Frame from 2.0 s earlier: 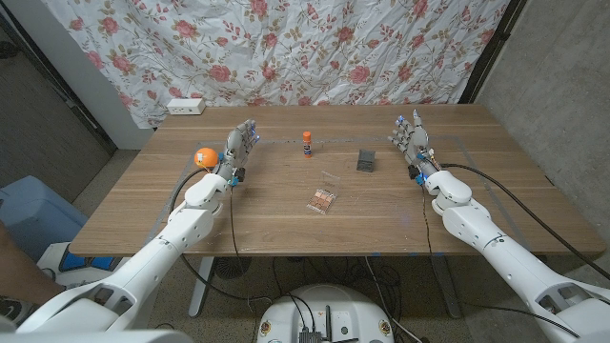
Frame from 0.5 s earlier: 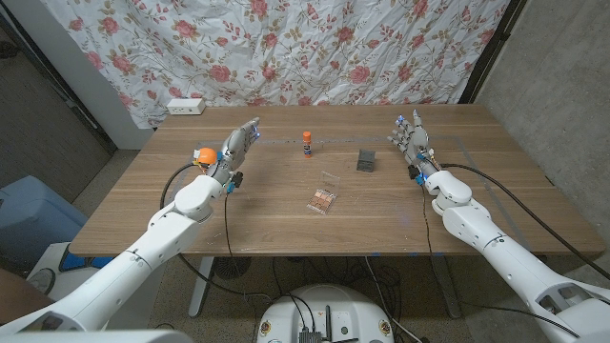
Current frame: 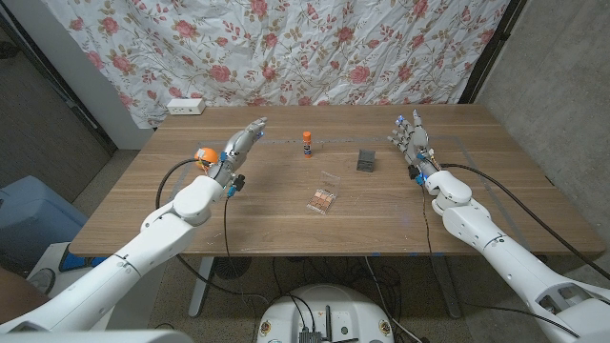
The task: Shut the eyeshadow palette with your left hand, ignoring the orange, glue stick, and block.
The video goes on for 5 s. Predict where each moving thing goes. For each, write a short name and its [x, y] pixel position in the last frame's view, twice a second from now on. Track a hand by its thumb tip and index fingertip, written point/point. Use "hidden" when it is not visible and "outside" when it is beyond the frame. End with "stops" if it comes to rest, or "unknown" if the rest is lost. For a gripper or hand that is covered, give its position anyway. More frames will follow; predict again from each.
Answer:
left robot hand: [265, 122]/[266, 118] [279, 125]/[279, 118] [295, 127]/[295, 116] [315, 130]/[314, 116] [329, 135]/[327, 121] [339, 141]/[337, 129] [345, 146]/[342, 137] [347, 152]/[343, 144] [347, 155]/[341, 151] [348, 159]/[340, 156] [348, 163]/[339, 161]

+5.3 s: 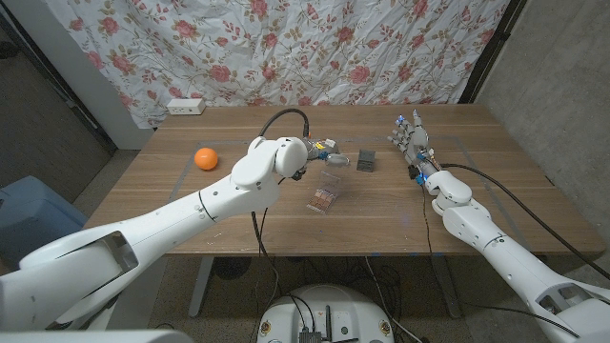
left robot hand: [349, 165]/[338, 164] [348, 169]/[337, 168] [348, 171]/[336, 171] [348, 172]/[337, 172] [349, 172]/[337, 172] [348, 172]/[337, 173] [347, 172]/[336, 173] [345, 172]/[335, 173] [342, 173]/[332, 172] [339, 174]/[328, 171] [336, 175]/[325, 172]

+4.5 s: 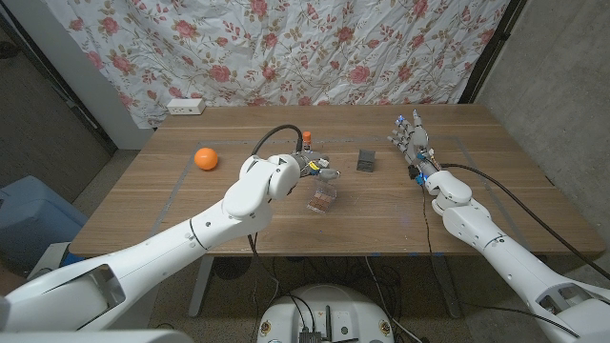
left robot hand: [339, 174]/[328, 171] [336, 175]/[325, 172] [334, 178]/[321, 175] [328, 181]/[316, 178] [322, 183]/[312, 181] [317, 188]/[307, 182] [313, 192]/[306, 185] [310, 197]/[307, 188] [311, 203]/[307, 189] [313, 209]/[311, 192] [316, 213]/[314, 194]

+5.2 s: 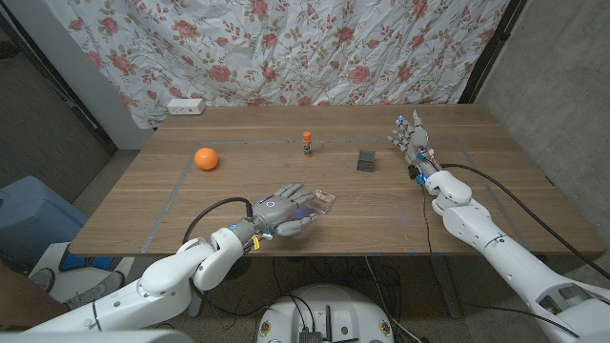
left robot hand: [317, 214]/[315, 195] [321, 217]/[320, 197] [322, 220]/[320, 200] [321, 223]/[321, 203] [322, 224]/[321, 204] [320, 219]/[318, 200] [318, 213]/[316, 195] [306, 192]/[305, 179] [291, 166]/[291, 158] [278, 146]/[280, 141] [272, 136]/[275, 134]

